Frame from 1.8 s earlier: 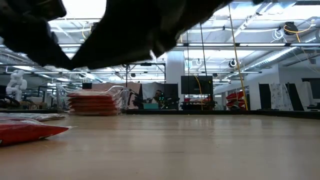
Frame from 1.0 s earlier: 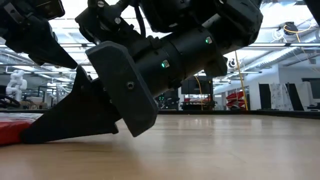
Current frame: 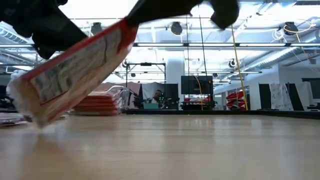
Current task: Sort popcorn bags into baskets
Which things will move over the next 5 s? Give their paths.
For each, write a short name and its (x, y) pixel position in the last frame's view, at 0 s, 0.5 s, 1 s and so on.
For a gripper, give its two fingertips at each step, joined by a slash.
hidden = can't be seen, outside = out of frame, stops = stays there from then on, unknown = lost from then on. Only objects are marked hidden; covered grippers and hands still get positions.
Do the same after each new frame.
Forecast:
red popcorn bag: (74, 74) (143, 26) (173, 1) (178, 1) (153, 1) (177, 1) (252, 25) (222, 125) (222, 127) (222, 129) (216, 110)
robot's left gripper: (89, 49)/(88, 39) (118, 11)/outside (151, 8)/outside outside outside outside outside outside (192, 38)/(188, 26) (188, 64)/(188, 57) (188, 63)/(188, 57)
robot's right gripper: (131, 21)/(131, 21) outside outside outside outside outside outside outside outside/(251, 1) (316, 163)/(257, 124) (246, 132)/(244, 131)

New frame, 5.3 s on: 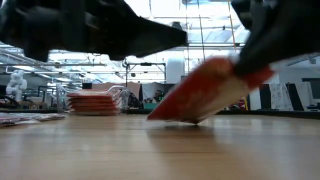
red popcorn bag: (210, 90) (206, 83) (202, 76) (192, 69) (155, 57) (118, 46) (94, 58) (91, 78) (93, 82) (94, 89) (94, 90)
robot's left gripper: (186, 40)/(185, 37) (182, 43)/(189, 38) (187, 63)/(191, 59) (189, 66)/(190, 65) (146, 43)/(146, 42) (110, 30)/(110, 30) (95, 54)/(94, 54) (92, 74)/(91, 74) (96, 78)/(95, 78) (101, 77)/(98, 78) (101, 79)/(100, 80)
robot's right gripper: (234, 74)/(234, 73) (219, 18)/(219, 18) (211, 32)/(211, 32) (206, 36)/(206, 36) (219, 21)/(217, 26) (227, 45)/(220, 51) (237, 45)/(228, 52) stops

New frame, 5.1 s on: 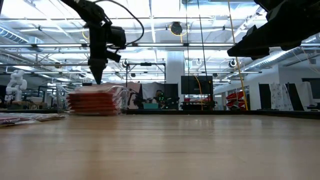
red popcorn bag: (29, 117) (29, 117) (29, 117) (29, 117) (29, 117) (29, 117) (31, 113) (54, 97) (107, 64) (118, 45) (117, 46)
robot's left gripper: (99, 83)/(99, 84) (101, 94)/(101, 95) (98, 82)/(98, 83) (84, 75)/(84, 74) (60, 97)/(59, 97) (62, 112)/(63, 117) (58, 123)/(58, 124) (80, 89)/(80, 89) (126, 24)/(126, 24) outside outside
robot's right gripper: (237, 47)/(228, 54) (237, 47)/(229, 54) (238, 49)/(229, 56) (238, 53)/(230, 60) (236, 59)/(229, 66) (233, 49)/(226, 59) (232, 47)/(225, 56) (223, 43)/(219, 52) (192, 54)/(192, 64) (150, 46)/(156, 60) (144, 46)/(144, 56)

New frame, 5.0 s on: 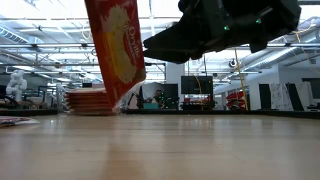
red popcorn bag: (117, 46) (122, 37) (123, 44) (136, 70) (166, 56) (181, 65) (186, 73) (183, 75) (165, 66) (138, 49) (121, 57)
robot's left gripper: outside outside outside (133, 19)/(130, 14) outside (169, 21)/(171, 9) (184, 48)/(186, 41) (176, 58)/(177, 55) (169, 53)/(169, 52) (135, 33)/(135, 32) (109, 22)/(108, 22)
robot's right gripper: (144, 46)/(144, 56) (152, 48)/(142, 57) (146, 66)/(145, 67) (164, 89)/(164, 89) (193, 58)/(193, 58) (213, 61)/(213, 61) (212, 74)/(212, 74) (211, 74)/(211, 74) (207, 72)/(207, 72) (204, 66)/(204, 64) (208, 69)/(206, 67)

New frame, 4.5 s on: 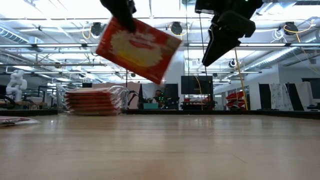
red popcorn bag: (138, 49) (121, 57) (104, 65) (94, 73) (91, 80) (90, 84) (89, 88) stops
robot's left gripper: (135, 33)/(135, 32) (109, 22)/(108, 22) (96, 47)/(96, 47) (92, 63)/(92, 63) (87, 73)/(87, 73) (87, 74)/(87, 76) (91, 75)/(93, 76) (97, 89)/(97, 89) (96, 89)/(96, 89) (90, 66)/(91, 66) (64, 67)/(64, 66)
robot's right gripper: (204, 66)/(204, 64) (208, 69)/(206, 67) (203, 70)/(200, 71) (210, 73)/(205, 73) (210, 72)/(205, 73) (210, 72)/(205, 73) (209, 72)/(205, 73) (209, 72)/(205, 73) (210, 73)/(205, 74) (210, 73)/(206, 75) (215, 70)/(211, 74)

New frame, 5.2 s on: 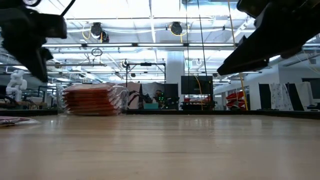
red popcorn bag: (6, 121) (6, 121) (7, 118) (114, 86) (161, 88) (167, 113) (169, 118) (168, 117) (168, 117) (169, 103) (171, 85)
robot's left gripper: (47, 82)/(44, 80) (36, 120)/(18, 122) (42, 117)/(41, 117) (119, 31)/(119, 31) (133, 10)/(133, 9) (136, 49)/(136, 49) (150, 94)/(150, 94) (155, 120)/(155, 120) (152, 123)/(152, 123) (154, 118)/(155, 118) (151, 33)/(151, 33)
robot's right gripper: (223, 66)/(218, 73) (226, 52)/(221, 63) (217, 44)/(215, 56) (188, 50)/(192, 60) (170, 66)/(179, 67) (182, 77)/(186, 69) (202, 107)/(191, 98) (201, 126)/(190, 114) (192, 124)/(181, 110) (187, 121)/(185, 119) (184, 94)/(184, 94)

